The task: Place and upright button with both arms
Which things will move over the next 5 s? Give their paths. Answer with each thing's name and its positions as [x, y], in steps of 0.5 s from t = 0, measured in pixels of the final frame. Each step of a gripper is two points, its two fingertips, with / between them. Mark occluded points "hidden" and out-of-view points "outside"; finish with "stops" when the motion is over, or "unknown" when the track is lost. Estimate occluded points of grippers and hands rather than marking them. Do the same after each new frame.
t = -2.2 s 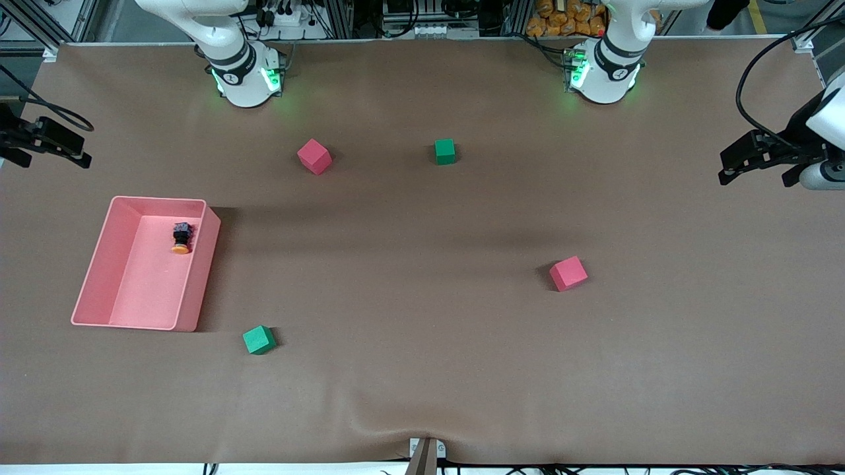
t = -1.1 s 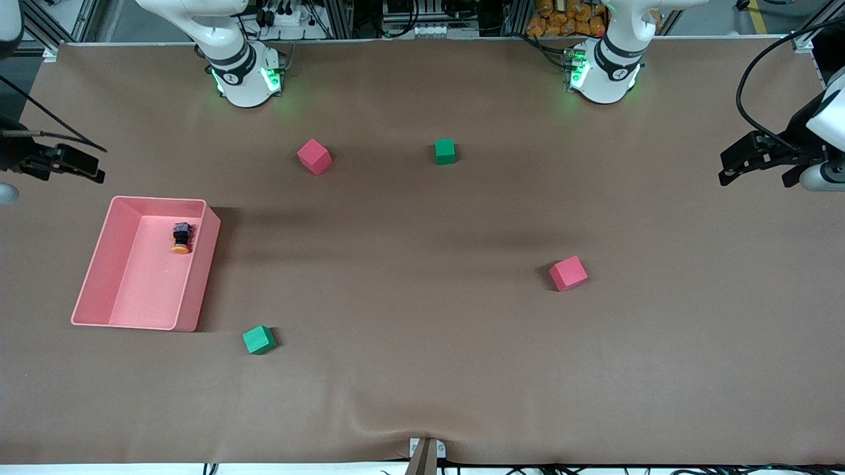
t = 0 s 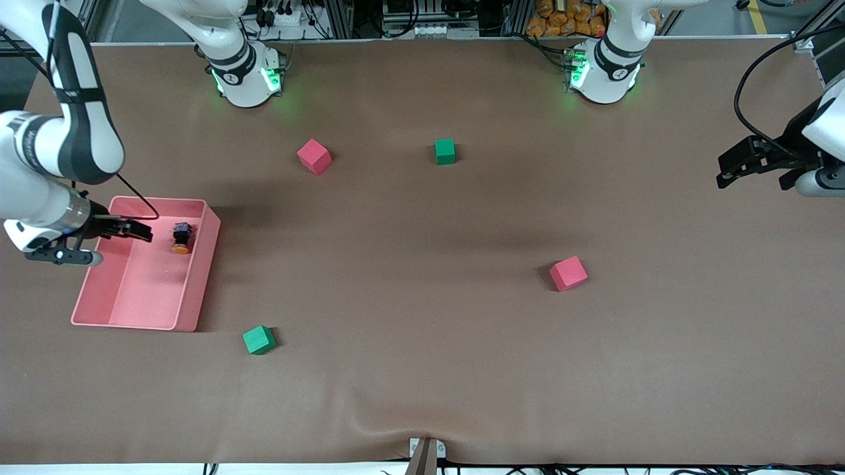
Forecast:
robot's right gripper: [110, 234]/[148, 237] [145, 241]/[179, 244] [150, 242]/[183, 244] [143, 243]/[177, 242] [146, 247]/[180, 245] [148, 247]/[181, 245] [155, 251]/[189, 247] [158, 252]/[192, 249] [159, 250]/[193, 247] [162, 239]/[195, 236] [164, 235]/[197, 232]

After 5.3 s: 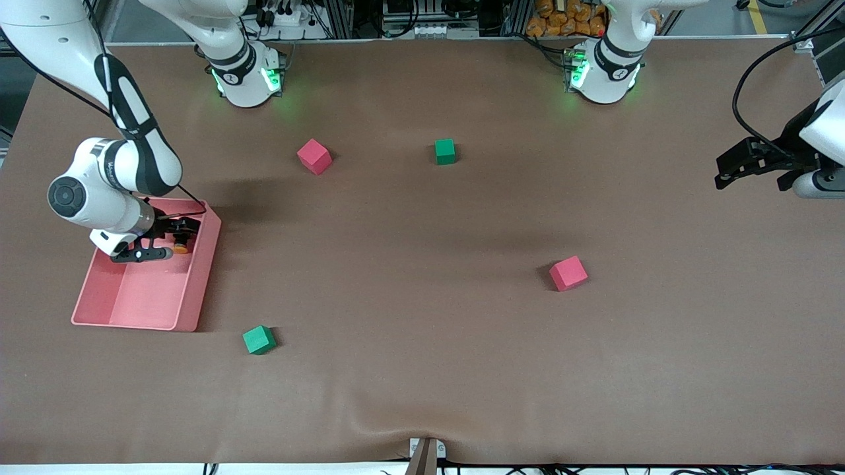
black push button with orange cap: [181, 237] [183, 237] [185, 236] [186, 244] [186, 260] [195, 272] hidden hidden [449, 249] [459, 247] [459, 247]
robot's left gripper: [720, 185]/[778, 185] [719, 185]/[777, 185] [719, 185]/[777, 185] [719, 185]/[777, 186] [718, 185]/[776, 186] [716, 186]/[774, 187] [716, 186]/[773, 187] [716, 186]/[774, 187] [715, 186]/[772, 187] [711, 187]/[769, 189] [701, 186]/[759, 189]
robot's right gripper: [164, 234]/[196, 231] [178, 232]/[191, 230] [181, 231]/[193, 230] [171, 243]/[183, 241] [150, 259]/[165, 257] [198, 275]/[213, 269] [280, 285]/[294, 279] [366, 271]/[379, 267] [433, 248]/[446, 245] [450, 243]/[465, 241] [436, 254]/[472, 252]

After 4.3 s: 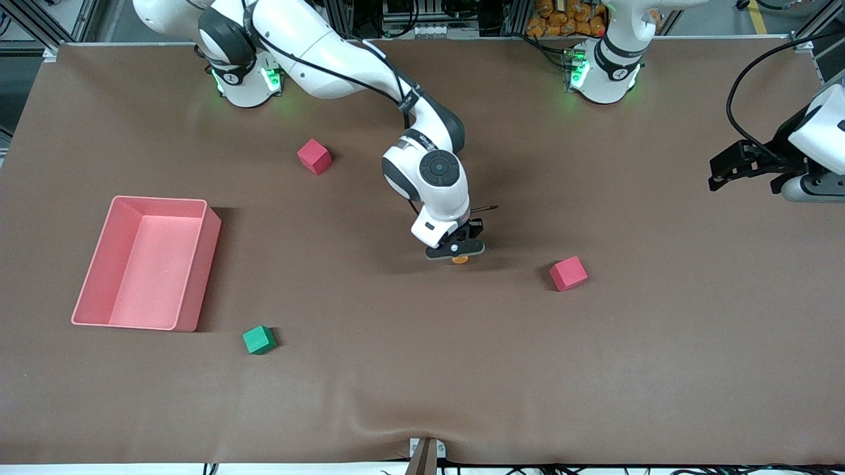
robot's left gripper: [713, 187]/[771, 188] [707, 187]/[764, 189] [681, 194]/[736, 198] [620, 216]/[669, 224] [544, 236]/[588, 239] [474, 240]/[514, 240] [466, 236]/[504, 237] [467, 243]/[504, 242] [444, 253]/[478, 247] [440, 253]/[474, 246] [441, 249]/[472, 243]
robot's right gripper: [449, 243]/[462, 241] [443, 246]/[475, 244] [397, 283]/[433, 287] [292, 338]/[328, 344] [204, 382]/[241, 383] [166, 400]/[207, 400] [130, 401]/[172, 402] [125, 403]/[168, 404] [142, 365]/[184, 365] [152, 278]/[191, 279] [153, 259]/[193, 257]

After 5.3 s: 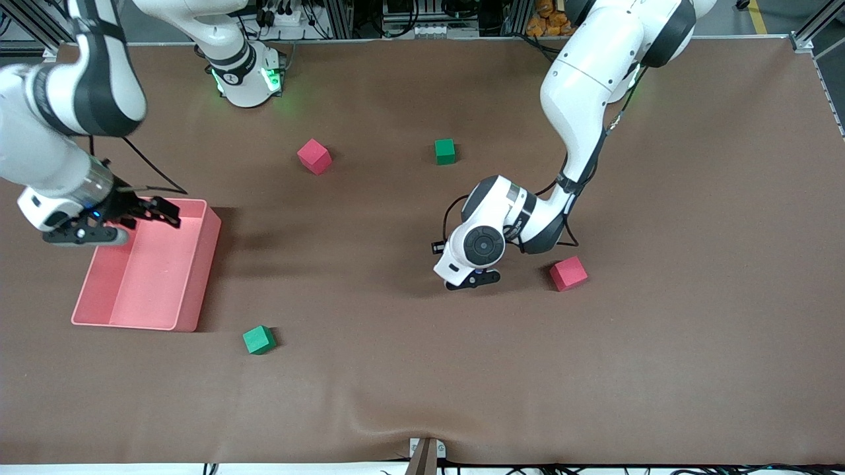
black push button with orange cap: hidden hidden hidden hidden hidden [439, 245] [424, 241] [417, 238] [417, 229] stops
robot's left gripper: [443, 245]/[467, 241] [446, 245]/[467, 241] [449, 245]/[464, 242] [450, 246]/[466, 243] [440, 245]/[456, 239] [425, 247]/[440, 238] [412, 246]/[427, 237] [407, 245]/[422, 238] [409, 236]/[424, 228] stops
robot's right gripper: [136, 225]/[177, 224] [50, 171]/[98, 172] [12, 182]/[65, 180] [8, 177]/[61, 177] [4, 170]/[57, 171] outside/[45, 166] outside/[48, 165] outside/[51, 164] [0, 155]/[55, 156] [2, 154]/[55, 157] outside/[50, 164]

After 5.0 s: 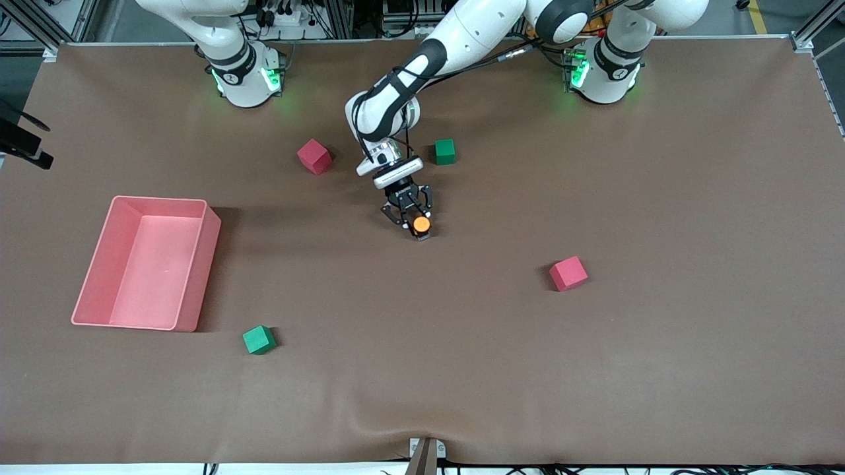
robot's left gripper: [415, 235]/[428, 228] [410, 235]/[431, 224] [399, 226]/[429, 211] [394, 210]/[424, 193] [411, 239]/[444, 221] [440, 274]/[479, 258] [480, 311]/[525, 301] [539, 332]/[588, 328] [603, 307]/[655, 308] [669, 242]/[723, 241] [711, 176]/[767, 174]

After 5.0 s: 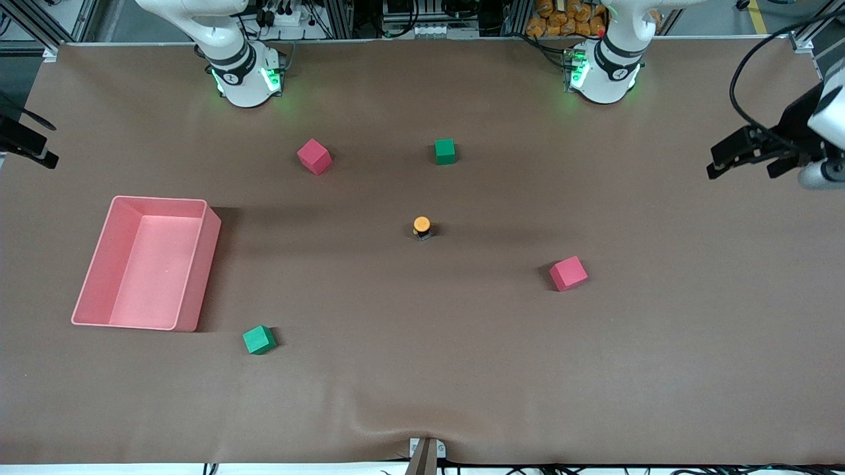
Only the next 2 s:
robot's left gripper: [711, 175]/[767, 174] [749, 164]/[807, 166] [748, 158]/[806, 160] [741, 159]/[798, 160] [740, 160]/[796, 160]

